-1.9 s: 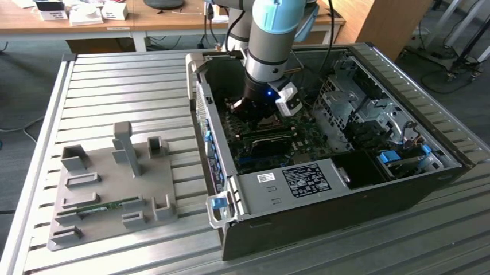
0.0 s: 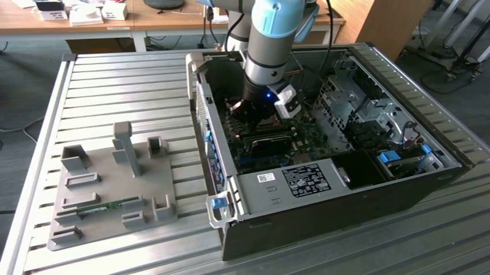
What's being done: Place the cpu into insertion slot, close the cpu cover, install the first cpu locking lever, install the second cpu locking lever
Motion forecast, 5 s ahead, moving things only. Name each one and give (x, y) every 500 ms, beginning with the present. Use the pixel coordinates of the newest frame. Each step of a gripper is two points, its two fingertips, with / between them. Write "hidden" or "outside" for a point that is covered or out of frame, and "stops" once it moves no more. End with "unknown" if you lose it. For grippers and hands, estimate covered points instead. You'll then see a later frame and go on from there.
gripper: (252, 130)/(252, 130) (252, 130)/(251, 130) (251, 131)/(251, 131) (251, 131)/(251, 131) (251, 129)/(251, 129) (251, 128)/(251, 128) (252, 126)/(252, 126) (252, 125)/(252, 125) (253, 125)/(252, 125) (255, 124)/(254, 124) (258, 121)/(258, 121)

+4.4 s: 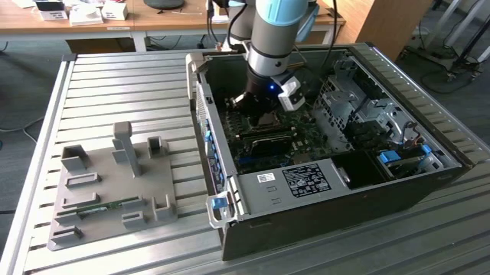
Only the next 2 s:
gripper: (254, 124)/(254, 124) (257, 122)/(257, 122) (260, 119)/(260, 119) (264, 117)/(263, 117) (265, 116)/(265, 116)

